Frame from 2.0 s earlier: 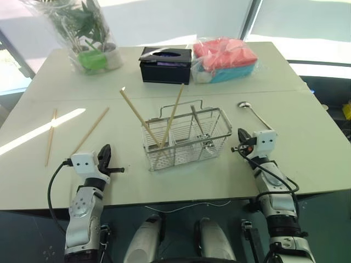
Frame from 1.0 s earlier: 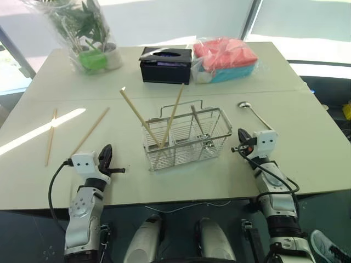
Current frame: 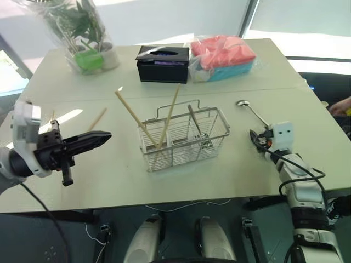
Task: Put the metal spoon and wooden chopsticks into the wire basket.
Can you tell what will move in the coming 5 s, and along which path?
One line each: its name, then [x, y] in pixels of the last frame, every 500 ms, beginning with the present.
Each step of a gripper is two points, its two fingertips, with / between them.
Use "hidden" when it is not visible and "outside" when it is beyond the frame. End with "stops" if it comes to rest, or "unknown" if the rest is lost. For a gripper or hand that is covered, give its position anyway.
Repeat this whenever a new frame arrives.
metal spoon: [257, 116] [257, 116] [257, 116] [256, 114] [255, 112] [253, 89] [239, 45] [226, 54] [214, 80] [210, 105] [205, 122]
left gripper: [110, 133]/[111, 135] [113, 130]/[114, 133] [114, 130]/[115, 133] [114, 130]/[116, 134] [115, 131]/[116, 134] [114, 130]/[115, 132] [113, 126]/[114, 129] stops
right gripper: [250, 130]/[253, 131] [249, 128]/[260, 125] [248, 124]/[264, 114] [250, 119]/[261, 112] [252, 114]/[258, 110] [252, 91]/[255, 89] [237, 48]/[241, 47] [222, 57]/[226, 56] [211, 79]/[217, 78] [207, 88]/[218, 87] [200, 91]/[223, 90]

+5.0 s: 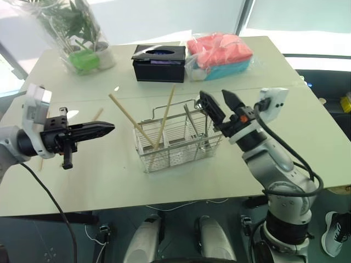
metal spoon: [205, 122] [207, 122] [210, 122] [210, 122] [210, 122] [210, 122] [210, 122] [210, 122] [210, 122] [213, 122] [215, 122]
wooden chopstick: [85, 136] [85, 136] [85, 136] [84, 136] [84, 136] [83, 125] [81, 97] [79, 68] [87, 55] [118, 55] [148, 55]
left gripper: [114, 125]/[115, 128] [101, 118]/[102, 120] [87, 125]/[90, 128] [82, 130]/[90, 135] [77, 135]/[89, 141] [76, 128]/[88, 134] [77, 106]/[85, 111] [79, 84]/[82, 87] [88, 68]/[90, 71] [117, 68]/[119, 71] [146, 67]/[148, 71]
right gripper: [200, 91]/[223, 90] [212, 84]/[223, 80] [214, 100]/[216, 98] [215, 111]/[216, 108] [216, 122]/[217, 119] [217, 125]/[218, 122] [218, 125]/[219, 123] [219, 126]/[220, 123] [220, 127]/[221, 124] [219, 128]/[220, 125] [218, 129]/[219, 127]

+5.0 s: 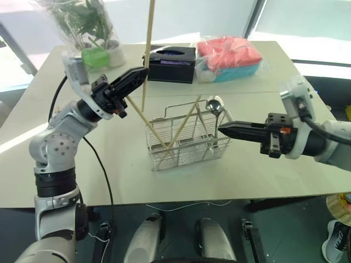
wooden chopstick: [148, 55] [138, 49] [141, 55] [166, 66] [171, 77] [169, 105] [171, 118] [175, 125] stops
left gripper: [146, 67]/[148, 71] [138, 49]/[140, 53] [141, 61]/[143, 64] [161, 93]/[162, 95] [166, 99]/[168, 102] [159, 80]/[166, 91] [151, 67]/[160, 79] [47, 42]/[68, 42] [36, 130]/[48, 133] [37, 135]/[51, 138] [41, 135]/[56, 137]
right gripper: [218, 129]/[219, 127] [216, 129]/[217, 127] [214, 129]/[216, 127] [214, 128]/[216, 125] [214, 128]/[216, 125] [215, 129]/[216, 127] [216, 130]/[217, 128] [221, 119]/[223, 116] [225, 116]/[227, 113] [227, 120]/[229, 117] [230, 126]/[231, 122]

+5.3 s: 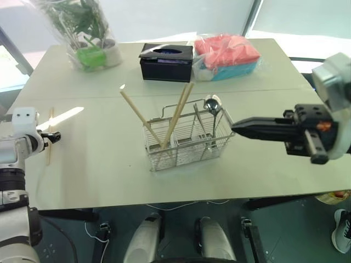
wooden chopstick: [50, 137] [49, 138] [52, 113] [54, 62] [105, 51] [144, 59] [157, 57] [163, 59] [154, 56] [165, 60] [171, 62]
left gripper: [44, 135]/[59, 137] [46, 139]/[53, 139] [51, 117]/[53, 119] [52, 56]/[54, 59] [104, 44]/[106, 47] [143, 70]/[145, 72] [156, 64]/[159, 67] [161, 65]/[163, 68] [153, 57]/[155, 60] [162, 69]/[164, 73] [167, 77]/[169, 81]
right gripper: [231, 129]/[233, 125] [234, 133]/[235, 131] [235, 131]/[236, 129] [238, 130]/[239, 128] [235, 130]/[236, 127] [231, 127]/[233, 125] [231, 131]/[232, 129] stops

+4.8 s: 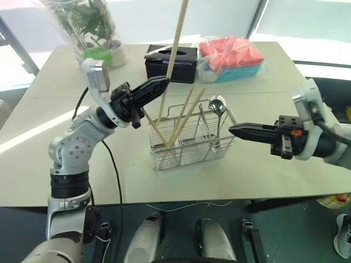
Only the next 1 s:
wooden chopstick: [171, 62] [172, 72] [174, 121]
left gripper: [168, 77]/[169, 80] [166, 74]/[169, 80] [161, 63]/[169, 75]

